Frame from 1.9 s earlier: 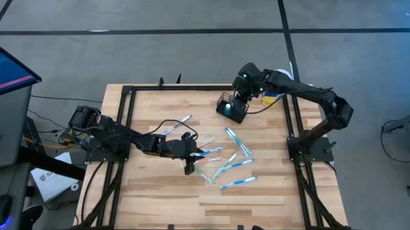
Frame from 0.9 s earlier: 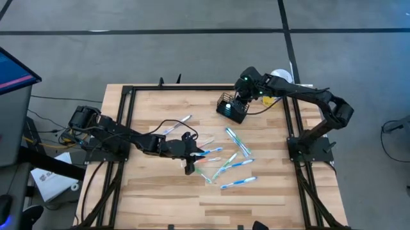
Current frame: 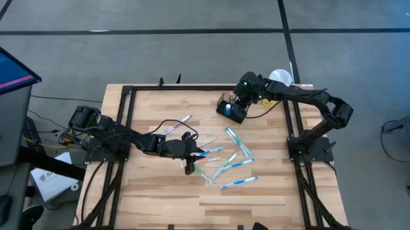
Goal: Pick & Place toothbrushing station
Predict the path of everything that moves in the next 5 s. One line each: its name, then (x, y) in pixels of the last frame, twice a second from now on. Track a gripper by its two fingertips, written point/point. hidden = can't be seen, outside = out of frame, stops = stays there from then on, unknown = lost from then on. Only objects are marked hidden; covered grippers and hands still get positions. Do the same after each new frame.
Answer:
robot's left gripper: (205, 152)/(205, 156) (205, 151)/(205, 156) (205, 151)/(205, 156) (205, 151)/(206, 155) (205, 151)/(206, 155) (205, 151)/(206, 155) (204, 150)/(205, 154) (188, 136)/(190, 140) (174, 129)/(177, 132) (164, 128)/(167, 131) (166, 132)/(169, 134)
robot's right gripper: (233, 105)/(234, 103) (232, 106)/(234, 104) (231, 109)/(232, 107) (231, 110)/(232, 107) (231, 110)/(233, 107) (232, 110)/(233, 106) (227, 106)/(229, 103) (222, 116)/(223, 112) (220, 123)/(221, 118) stops

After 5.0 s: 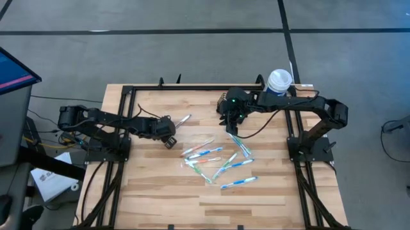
purple and white toothbrush: (177, 125) (177, 126) (185, 127) (196, 129) (204, 129) (209, 129) (214, 129) (216, 131) (219, 127) (224, 120) (234, 109)
robot's left gripper: (166, 132)/(169, 134) (163, 135)/(165, 137) (167, 138)/(167, 138) (182, 142)/(182, 142) (193, 140)/(194, 140) (197, 141)/(197, 141) (198, 143)/(198, 143) (199, 141)/(199, 143) (195, 133)/(196, 138) stops
robot's right gripper: (220, 124)/(220, 120) (219, 124)/(219, 119) (215, 127)/(215, 122) (212, 130)/(212, 125) (211, 132)/(210, 126) (207, 136)/(206, 131) (201, 134)/(200, 132) (204, 134)/(204, 134) (206, 132)/(206, 132) (218, 116)/(218, 116) (228, 105)/(228, 105)

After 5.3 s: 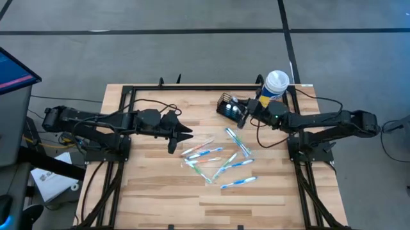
purple and white toothbrush: (238, 106) (245, 98) (248, 98) (250, 98) (251, 99) (251, 103) stops
robot's left gripper: (193, 132)/(193, 136) (193, 132)/(193, 136) (193, 131)/(193, 136) (193, 131)/(193, 136) (193, 131)/(194, 135) (193, 131)/(194, 135) (193, 131)/(194, 135) (195, 133)/(195, 137) (199, 142)/(200, 146) (196, 147)/(198, 151) (196, 144)/(197, 148)
robot's right gripper: (232, 99)/(232, 99) (241, 91)/(241, 91) (244, 89)/(244, 89) (247, 92)/(247, 92) (248, 92)/(248, 92) (246, 94)/(249, 91) (246, 93)/(251, 88) (248, 95)/(252, 89) (239, 108)/(242, 102) (238, 111)/(240, 106) (238, 111)/(240, 106)

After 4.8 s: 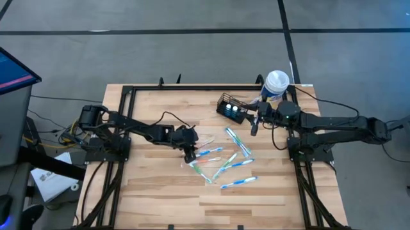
orange and white toothbrush: (198, 148) (198, 148) (198, 148) (199, 146) (200, 145) (208, 132) (215, 120) (220, 119) (225, 119) stops
robot's left gripper: (196, 144)/(197, 148) (196, 144)/(197, 149) (195, 143)/(197, 148) (194, 144)/(195, 148) (196, 144)/(196, 144) (203, 133)/(203, 133) (209, 123)/(209, 123) (216, 122)/(216, 122) (221, 123)/(221, 123) stops
robot's right gripper: (238, 111)/(240, 106) (238, 111)/(240, 106) (238, 112)/(240, 107) (238, 112)/(240, 107) (238, 112)/(240, 107) (238, 113)/(240, 108) (237, 117)/(238, 112) (237, 119)/(237, 114) (236, 119)/(237, 114) (229, 119)/(230, 113) (226, 118)/(227, 113)

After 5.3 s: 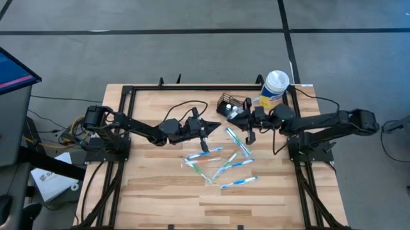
orange and white toothbrush: (226, 119) (231, 115) (236, 110) (242, 106) (246, 102) (247, 100) (248, 98) (248, 99) (248, 100) (248, 101) (252, 99)
robot's right gripper: (227, 119)/(227, 118) (227, 118)/(227, 118) (234, 110)/(234, 110) (243, 103)/(243, 103) (247, 98)/(247, 98) (249, 95)/(249, 95) (249, 94)/(249, 94) (250, 95)/(250, 95) (249, 97)/(250, 95) (249, 95)/(251, 93) (251, 91)/(256, 86)

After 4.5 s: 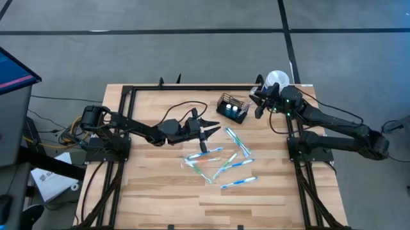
robot's left gripper: (220, 123)/(221, 127) (220, 123)/(221, 127) (220, 123)/(221, 126) (220, 122)/(221, 125) (220, 121)/(221, 125) (220, 122)/(221, 125) (219, 131)/(220, 134) (211, 142)/(212, 145) (201, 149)/(202, 153) (198, 148)/(199, 155) (196, 150)/(197, 156)
robot's right gripper: (249, 95)/(251, 93) (251, 91)/(256, 86) (252, 88)/(254, 86) (245, 90)/(247, 88) (243, 92)/(246, 88) (242, 88)/(248, 82) (239, 101)/(242, 94) (237, 122)/(239, 116) (235, 132)/(235, 127) (233, 134)/(233, 129) (231, 137)/(232, 132)

